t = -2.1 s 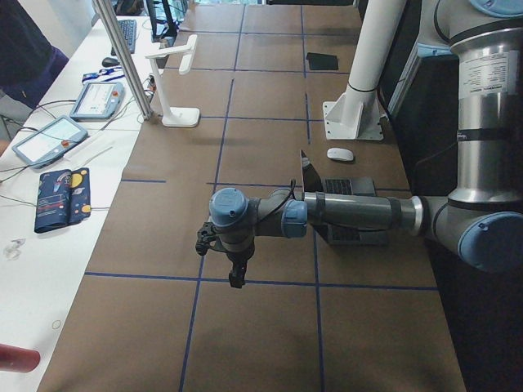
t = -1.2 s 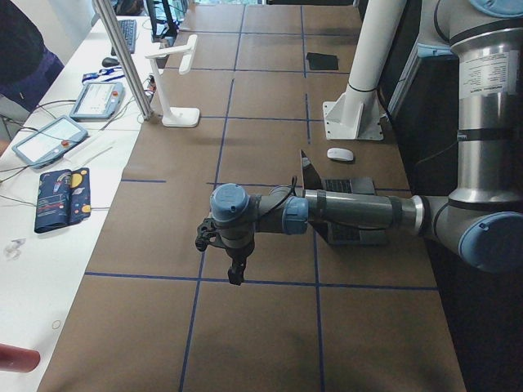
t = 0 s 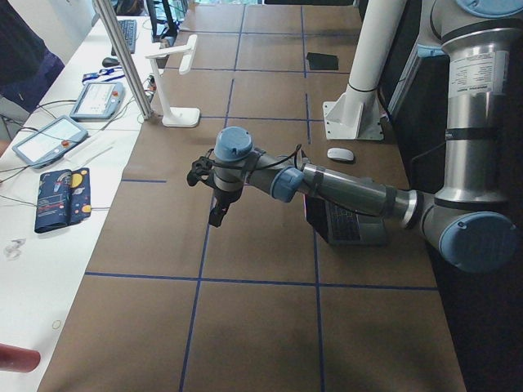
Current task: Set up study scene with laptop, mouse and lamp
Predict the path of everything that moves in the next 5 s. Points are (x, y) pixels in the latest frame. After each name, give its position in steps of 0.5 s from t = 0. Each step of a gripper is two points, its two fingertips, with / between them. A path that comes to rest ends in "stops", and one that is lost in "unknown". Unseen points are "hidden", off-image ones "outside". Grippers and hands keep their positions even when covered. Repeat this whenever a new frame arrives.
grey laptop: (342, 207) (342, 207) (342, 207) (342, 207) (345, 204) (349, 200) (336, 188) (319, 175) (293, 159) (265, 146) (241, 134)
robot's left gripper: (218, 224)/(231, 201) (241, 197)/(258, 179) (270, 176)/(290, 161) (291, 176)/(310, 162) (299, 177)/(313, 167) (307, 167)/(309, 165) (297, 150)/(299, 148) (282, 137)/(283, 137) (261, 118)/(262, 118) (238, 104)/(239, 104) (217, 90)/(218, 90)

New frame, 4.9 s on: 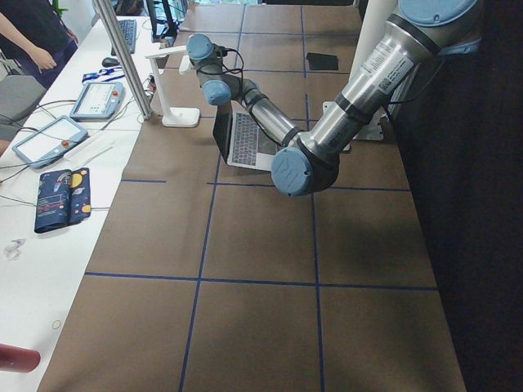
grey laptop: (245, 137) (232, 127) (228, 128) stops
robot's left gripper: (222, 95)/(223, 96) (211, 82)/(212, 82) (212, 87)/(214, 87) (214, 95)/(225, 97) (216, 113)/(231, 114) (215, 137)/(237, 133) (222, 174)/(239, 158) (233, 206)/(244, 186) (234, 213)/(244, 191) stops
robot's right gripper: (263, 3)/outside (263, 3)/outside (263, 3)/outside (263, 3)/outside (263, 3)/outside (263, 3)/outside (263, 5)/outside (270, 17)/(271, 12) (285, 31)/(285, 26) (294, 48)/(296, 42) (303, 52)/(303, 47)

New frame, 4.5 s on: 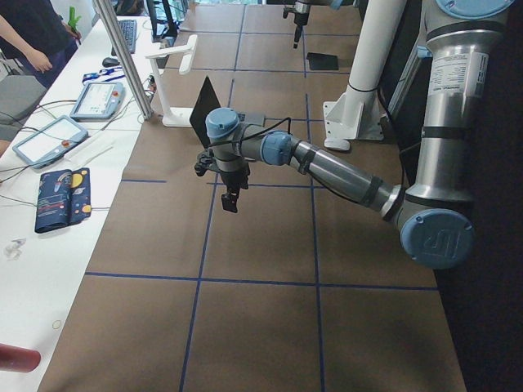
black mouse pad: (322, 61) (322, 61) (322, 61) (322, 61) (321, 62) (315, 65) (299, 71) (281, 78) (262, 84) (247, 88) (240, 87)
robot's right gripper: (295, 48)/(296, 43) (303, 52)/(303, 47) (310, 54)/(309, 50) (313, 56)/(312, 53) (312, 56)/(312, 56) (307, 56)/(307, 56) (292, 62)/(292, 62) (273, 73)/(273, 73) (253, 74)/(253, 74) (239, 77)/(239, 77) (232, 75)/(232, 75)

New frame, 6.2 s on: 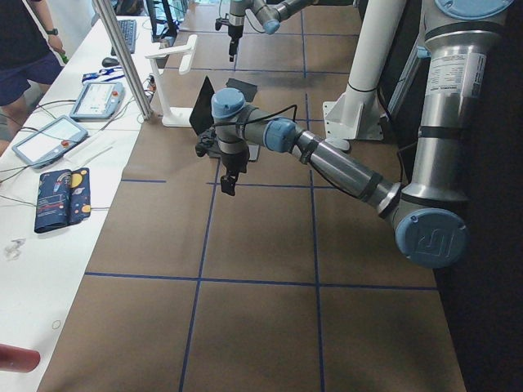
robot's left gripper: (233, 195)/(243, 174) (251, 172)/(260, 154) (272, 157)/(277, 140) (300, 151)/(303, 136) (327, 149)/(330, 134) (340, 147)/(343, 132) (338, 147)/(340, 133) (336, 148)/(338, 134) stops
robot's right gripper: (232, 63)/(235, 56) (240, 37)/(238, 27) (258, 9)/(253, 1) (268, 5)/outside stops

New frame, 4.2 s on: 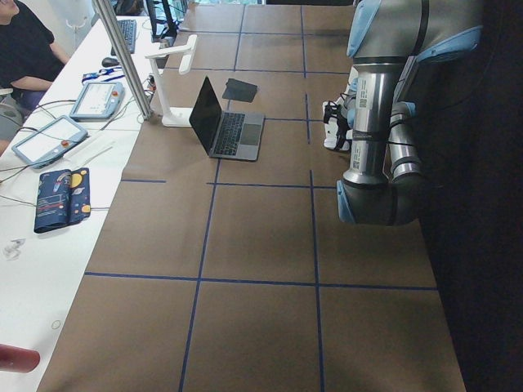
white computer mouse: (337, 145) (337, 145) (337, 145) (337, 144) (337, 143) (335, 141) (321, 132) (301, 118) (282, 104) (264, 92) (252, 85)
robot's left gripper: (336, 150)/(338, 136) (336, 150)/(337, 138) (336, 150)/(338, 138) (336, 151)/(338, 139) (336, 149)/(338, 140) (336, 146)/(337, 137) (321, 139)/(322, 129) (301, 123)/(302, 113) (281, 110)/(283, 102) (262, 95)/(263, 88) (251, 88)/(252, 81)

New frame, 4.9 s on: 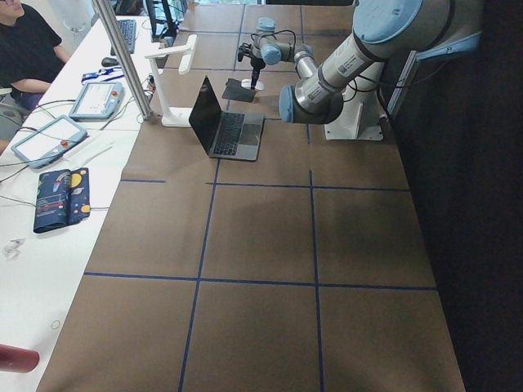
robot's left gripper: (253, 90)/(255, 82) (248, 88)/(250, 81) (247, 89)/(249, 81) (246, 87)/(248, 75) (244, 101)/(247, 88) (250, 118)/(255, 105) (242, 145)/(253, 132) (221, 190)/(235, 173) (231, 241)/(243, 219) (248, 271)/(256, 244) (249, 271)/(256, 245)

